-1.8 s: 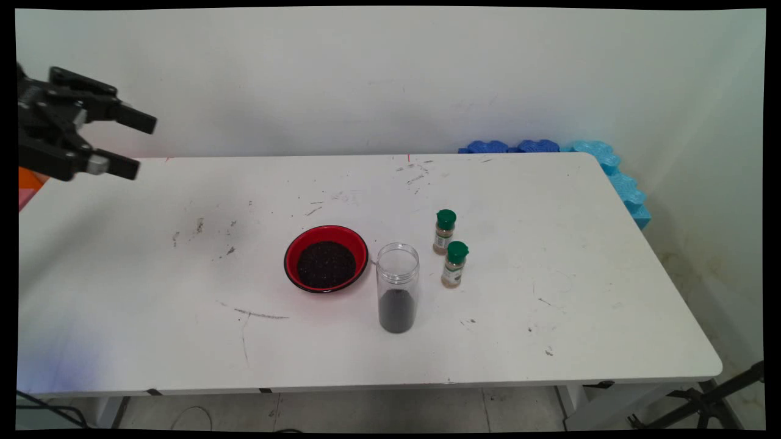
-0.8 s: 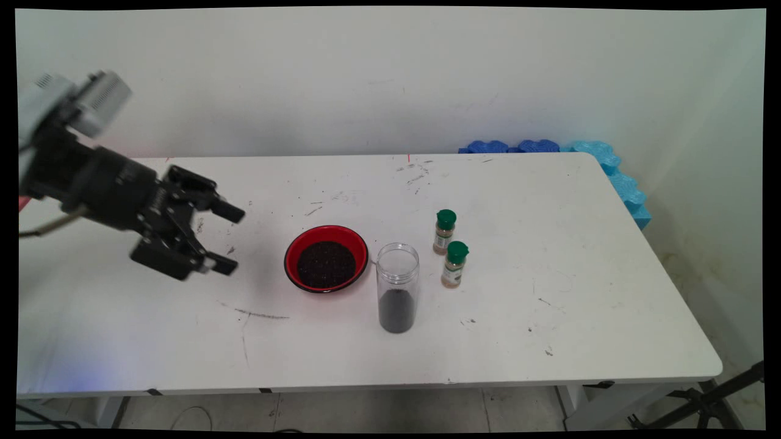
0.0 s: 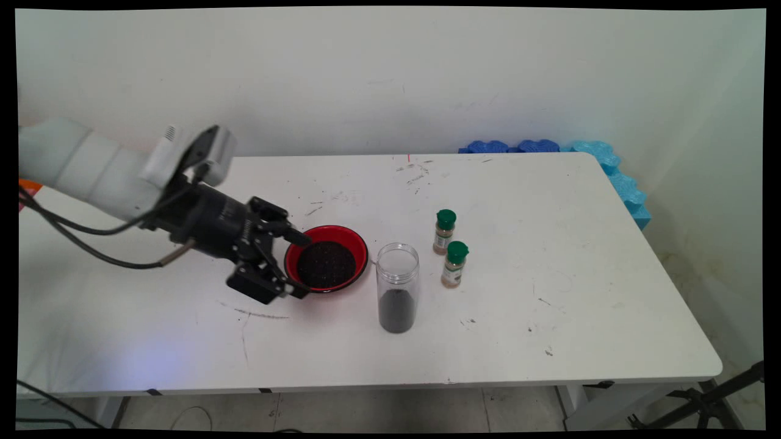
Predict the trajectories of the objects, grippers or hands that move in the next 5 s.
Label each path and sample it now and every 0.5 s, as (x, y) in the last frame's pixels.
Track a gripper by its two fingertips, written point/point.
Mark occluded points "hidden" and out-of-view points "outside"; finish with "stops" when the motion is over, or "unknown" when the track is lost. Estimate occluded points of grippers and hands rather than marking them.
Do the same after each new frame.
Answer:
clear plastic jar with dark grains: (397, 288) (397, 288) (397, 288) (397, 288) (397, 288) (397, 288) (394, 288) (391, 289) (388, 289) (364, 269) (335, 250)
black two-finger gripper: (306, 293)/(310, 243) (338, 295)/(337, 246) (360, 292)/(356, 246) (377, 294)/(371, 249) (393, 294)/(387, 251) (401, 296)/(394, 253) (400, 297)/(395, 257) (397, 298)/(394, 260) (395, 299)/(393, 264) (369, 277)/(370, 244) (339, 253)/(342, 223)

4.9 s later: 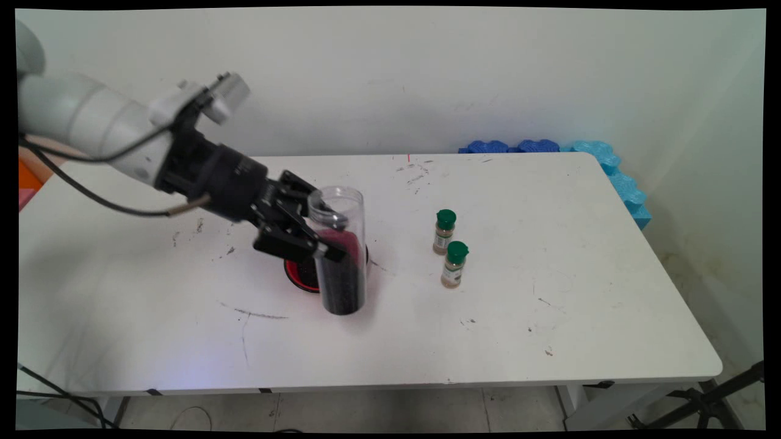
clear plastic jar with dark grains: (339, 250) (307, 249) (284, 265) (294, 259) (304, 254) (319, 248) (329, 241) (338, 233) (345, 223) (350, 216) (354, 215)
black two-finger gripper: (343, 255)/(347, 223) (311, 244)/(315, 220) (294, 245)/(297, 235) (304, 235)/(301, 237) (315, 225)/(306, 240) (328, 214)/(305, 240) (334, 206)/(307, 239) (339, 199)/(310, 236) (344, 191)/(320, 232) (347, 186)/(329, 230) (349, 186)/(333, 232)

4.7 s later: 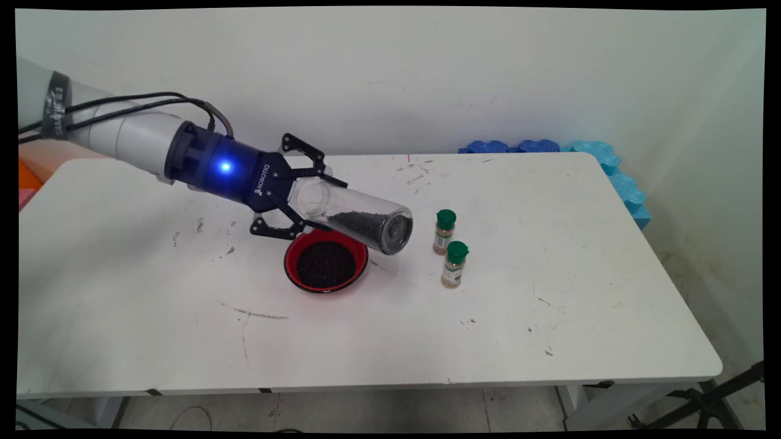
clear plastic jar with dark grains: (351, 215) (355, 215) (358, 216) (361, 213) (364, 210) (365, 207) (365, 206) (361, 214) (356, 220) (352, 224) (350, 221)
black two-finger gripper: (348, 185)/(331, 230) (349, 187)/(334, 232) (350, 190)/(337, 234) (353, 187)/(341, 232) (355, 184)/(345, 229) (356, 183)/(347, 228) (356, 183)/(348, 228) (354, 188)/(342, 232) (352, 190)/(334, 230) (350, 191)/(329, 227) (351, 190)/(332, 218)

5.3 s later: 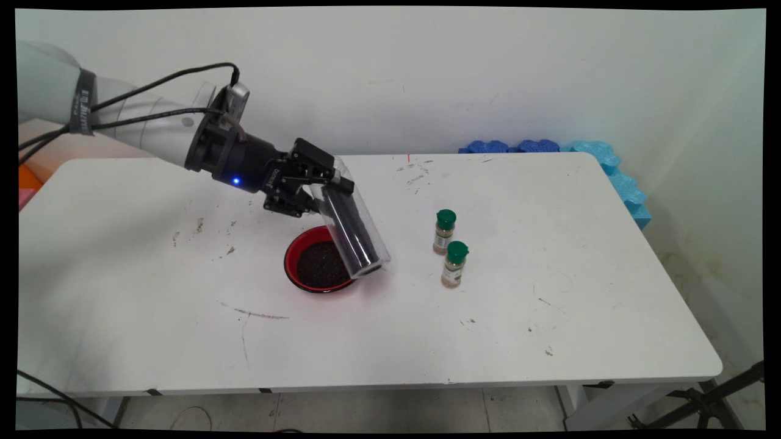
clear plastic jar with dark grains: (349, 218) (349, 206) (354, 189) (359, 173) (366, 174) (373, 179) (382, 190) (392, 206) (399, 217) (404, 225) (406, 228)
black two-finger gripper: (353, 189)/(334, 212) (355, 183)/(344, 192) (360, 177)/(352, 172) (366, 170)/(360, 152) (373, 175)/(368, 151) (381, 183)/(376, 156) (391, 195)/(385, 166) (402, 210)/(394, 181) (411, 220)/(402, 193) (416, 227)/(406, 200) (417, 229)/(408, 204)

